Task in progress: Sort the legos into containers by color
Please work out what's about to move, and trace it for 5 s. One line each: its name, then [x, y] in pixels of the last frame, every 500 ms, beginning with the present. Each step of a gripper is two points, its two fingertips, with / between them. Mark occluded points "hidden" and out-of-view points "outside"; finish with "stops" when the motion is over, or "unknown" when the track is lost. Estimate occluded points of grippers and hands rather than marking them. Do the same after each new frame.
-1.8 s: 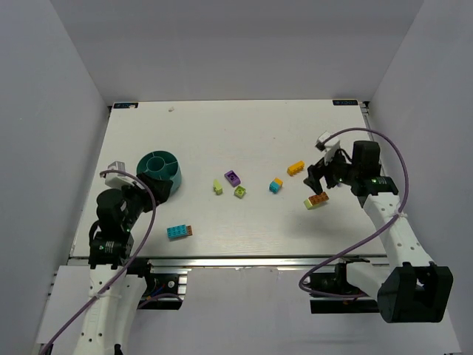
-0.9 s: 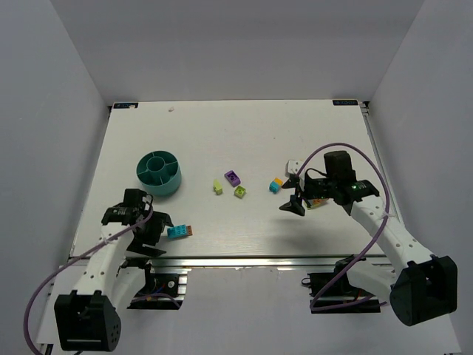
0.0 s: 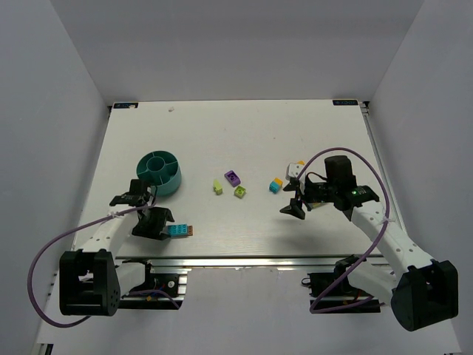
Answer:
long turquoise brick: [177, 230] [183, 221] [189, 212] [206, 201] [214, 193] [213, 189] [211, 191] [184, 186] [155, 178] hidden hidden
brown lego plate: [183, 231] [189, 223] [195, 215] [212, 203] [220, 194] [220, 189] [224, 180] [233, 172] [241, 172] [243, 173] [245, 172]
robot's left gripper: [169, 236]/[172, 222] [172, 233]/[174, 225] [182, 213]/[186, 205] [203, 194]/[206, 192] [208, 185]/[211, 183] [208, 184]/[210, 181] [206, 184]/[209, 181] [170, 158]/[178, 153] [121, 168]/[130, 163] [128, 153]/[135, 147] [131, 153]/[138, 146]
robot's right gripper: [279, 210]/[282, 190] [279, 210]/[282, 191] [262, 212]/[265, 199] [232, 198]/[238, 188] [225, 203]/[232, 191] [220, 199]/[225, 191] [221, 193]/[223, 191] [239, 177]/[241, 175] [244, 179]/[245, 177] [246, 181]/[248, 178] [249, 179]/[250, 176]

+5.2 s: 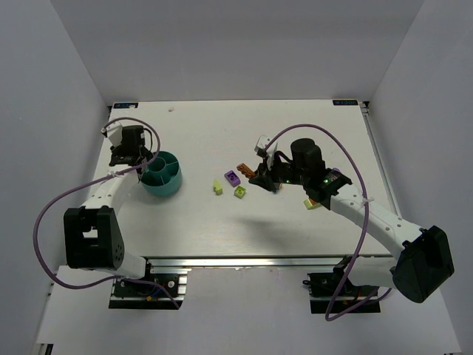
brown lego plate: [246, 172] [246, 172] [244, 177] [241, 182] [237, 191] [233, 198] [232, 195] [228, 190] [196, 167] hidden [150, 180]
robot's left gripper: [132, 158]/[139, 152] [132, 163]/[143, 153] [134, 146]/[142, 140] [200, 170]/[213, 163] [217, 173]/[226, 178] [218, 178]/[225, 188] [223, 183]/[228, 191] [228, 189]/[229, 190] [198, 163]/[201, 163] [143, 181]/[146, 178] [141, 177]/[144, 173]
robot's right gripper: [249, 179]/[250, 176] [249, 179]/[250, 177] [247, 185]/[248, 182] [245, 189]/[245, 186] [242, 208]/[241, 205] [237, 207]/[236, 205] [234, 201]/[233, 199] [232, 201]/[231, 196] [238, 195]/[242, 176] [253, 173]/[253, 173] [257, 171]/[257, 171]

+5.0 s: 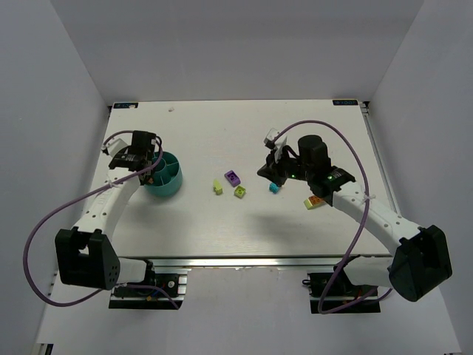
small turquoise brick: [274, 187] [274, 187] [274, 187] [274, 187] [274, 187] [274, 187] [274, 188] [266, 181] [249, 190] [243, 191] [241, 187]
small yellow brick: hidden [277, 183] hidden [277, 183] [279, 184] [279, 185] [279, 186] [271, 180] [254, 188] [249, 188] [247, 186]
robot's left gripper: [142, 176]/[144, 173] [140, 181]/[150, 168] [148, 169]/[167, 154] [161, 184]/[179, 173] [163, 184]/[181, 174] [171, 182]/[186, 172] [178, 184]/[192, 174] [198, 191]/[210, 181] [229, 191]/[242, 182] [234, 187]/[244, 180] [238, 187]/[242, 184]
robot's right gripper: [258, 172]/[258, 172] [262, 177]/[272, 161] [289, 192]/[287, 172] [288, 189]/[277, 171] [283, 192]/[273, 178] [283, 189]/[277, 180] [281, 191]/[273, 181] [274, 186]/[270, 179] [250, 195]/[248, 186] [247, 196]/[246, 187] [244, 193]/[243, 185]

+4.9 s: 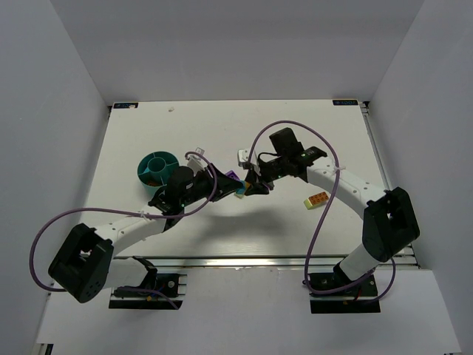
small turquoise brick: [241, 187] [230, 182] [195, 165] [149, 166] [141, 161] [144, 159] [144, 163] stops
small yellow brick: [247, 186] [247, 186] [246, 186] [248, 189] [248, 190] [248, 190] [248, 190] [247, 189] [198, 177] [174, 169] hidden
robot's left gripper: [238, 188]/[242, 184] [237, 188]/[241, 184] [195, 168]/[201, 164] [133, 161]/[139, 155] [133, 160]/[139, 153] [138, 159]/[143, 152] [139, 165]/[146, 157] [135, 166]/[145, 156] [120, 176]/[137, 158] [122, 185]/[138, 166] [123, 185]/[138, 166]
robot's right gripper: [244, 193]/[243, 185] [244, 193]/[243, 185] [245, 191]/[244, 183] [246, 193]/[246, 184] [248, 195]/[247, 187] [248, 196]/[247, 187] [248, 196]/[247, 187] [245, 195]/[244, 187] [191, 184]/[193, 176] [173, 172]/[178, 166] [168, 175]/[174, 166]

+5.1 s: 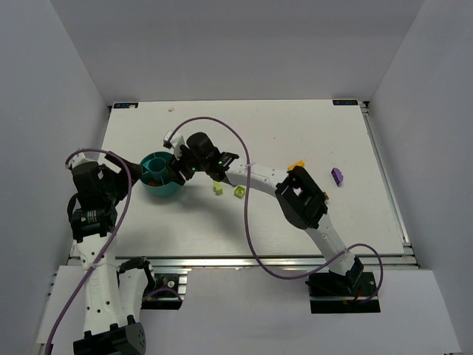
long yellow brick: [296, 168] hidden [296, 168] [296, 168] [290, 170] [222, 179] [188, 167] [170, 176] [168, 176] [167, 176] [171, 174]
robot's left gripper: [123, 185]/[139, 166] [147, 173]/[155, 165] [197, 179]/[208, 173] [196, 173]/[209, 166] [184, 178]/[198, 169] [156, 170]/[171, 159] [145, 177]/[159, 165] [139, 182]/[154, 170] [134, 183]/[149, 170] stops
robot's right gripper: [168, 178]/[175, 166] [200, 168]/[207, 148] [292, 169]/[295, 151] [297, 173]/[292, 158] [293, 172]/[290, 167] [223, 181]/[224, 175] [185, 164]/[190, 164] [169, 179]/[168, 173] [169, 178]/[166, 171] stops

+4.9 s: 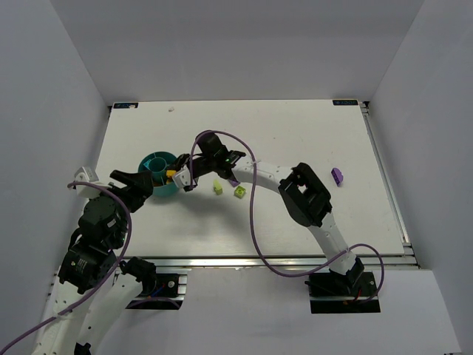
brown lego plate: hidden [319, 198] [319, 198] [319, 198] [319, 198] [319, 197] [295, 184] [267, 178] [252, 174] [249, 172] [246, 171]
long lime green brick: hidden [314, 203] [314, 203] [314, 203] [314, 203] [314, 202] [290, 187] [260, 179] [244, 174] [241, 172] [226, 172]
robot's left gripper: [135, 182]/[149, 170] [172, 167]/[176, 164] [217, 179]/[235, 173] [232, 183]/[250, 178] [223, 183]/[240, 177] [219, 184]/[237, 177] [220, 187]/[236, 182] [230, 174]/[245, 177] [236, 172]/[249, 176] [240, 171]/[248, 173] [232, 173]/[238, 175]
robot's right gripper: [171, 180]/[165, 170] [196, 149]/[196, 149] [310, 160]/[323, 146] [327, 219]/[324, 196] [323, 212]/[317, 191] [325, 200]/[321, 190] [308, 188]/[305, 180] [268, 186]/[267, 180] [255, 181]/[254, 177] [253, 182]/[251, 178] [250, 181]/[248, 177]

